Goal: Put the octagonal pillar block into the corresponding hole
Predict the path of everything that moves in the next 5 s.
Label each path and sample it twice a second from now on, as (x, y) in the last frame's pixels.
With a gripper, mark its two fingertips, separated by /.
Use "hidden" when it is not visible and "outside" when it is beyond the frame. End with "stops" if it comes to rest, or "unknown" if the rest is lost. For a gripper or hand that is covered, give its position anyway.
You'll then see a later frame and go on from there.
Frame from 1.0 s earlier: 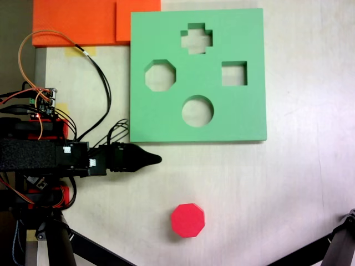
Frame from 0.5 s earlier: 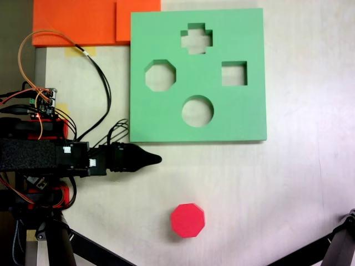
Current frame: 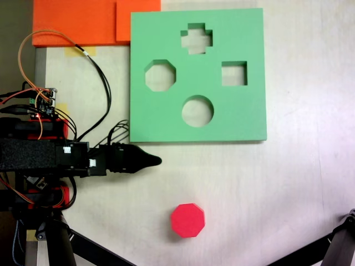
red octagonal pillar block: (187, 221) (187, 221) (187, 221) (187, 221) (187, 221) (187, 221) (184, 219) (178, 216) (180, 199) (177, 143) (175, 86)
black robot gripper: (161, 161)/(159, 161) (161, 188)/(164, 173) (161, 216)/(170, 185) (161, 244)/(175, 198) (178, 251)/(185, 202) (186, 250)/(189, 204) (182, 244)/(185, 203) (175, 237)/(180, 201) (170, 218)/(179, 184) (165, 162)/(175, 128) (168, 106)/(176, 71)

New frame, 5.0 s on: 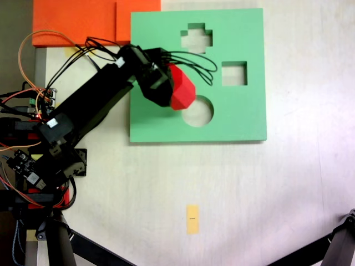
red octagonal pillar block: (175, 86) (161, 70) (157, 68) (157, 68) (156, 69) (158, 69) (159, 71) stops
black robot gripper: (168, 106)/(176, 71) (154, 89)/(164, 55) (150, 85)/(161, 54) (149, 84)/(161, 53) (146, 84)/(159, 53) (150, 86)/(163, 54) (151, 90)/(164, 56) (158, 102)/(163, 64) (177, 119)/(159, 85) (183, 156)/(167, 134) (175, 169)/(167, 159)

